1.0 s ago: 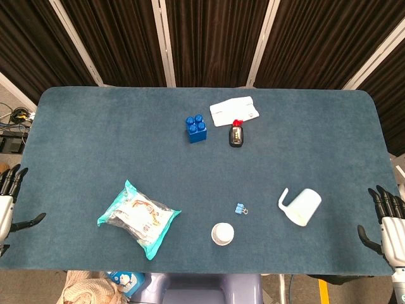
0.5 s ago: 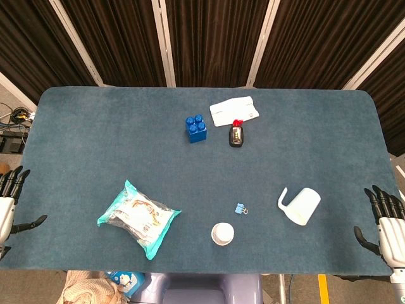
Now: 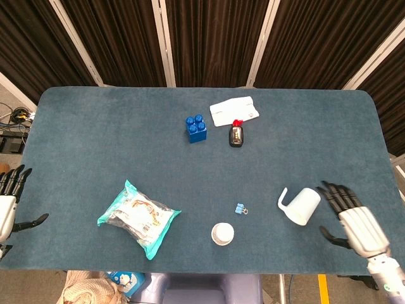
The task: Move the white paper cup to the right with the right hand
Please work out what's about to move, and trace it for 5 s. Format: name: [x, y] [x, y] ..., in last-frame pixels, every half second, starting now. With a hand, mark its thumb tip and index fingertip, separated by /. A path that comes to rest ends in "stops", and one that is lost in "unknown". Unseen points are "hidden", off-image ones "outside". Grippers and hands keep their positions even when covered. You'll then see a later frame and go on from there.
white paper cup: [223, 234] [223, 234] [223, 234] [223, 234] [223, 234] [224, 235] [230, 233] [240, 216] [245, 212] [246, 209] [246, 209]
right robot hand: [320, 227]/[317, 187] [276, 243]/[259, 206] [252, 251]/[233, 216] [239, 254]/[220, 221] [233, 252]/[215, 220] [231, 250]/[217, 225] [234, 245]/[226, 227] [245, 229]/[236, 210] [249, 224]/[241, 203] [261, 219]/[252, 186] [306, 219]/[303, 182]

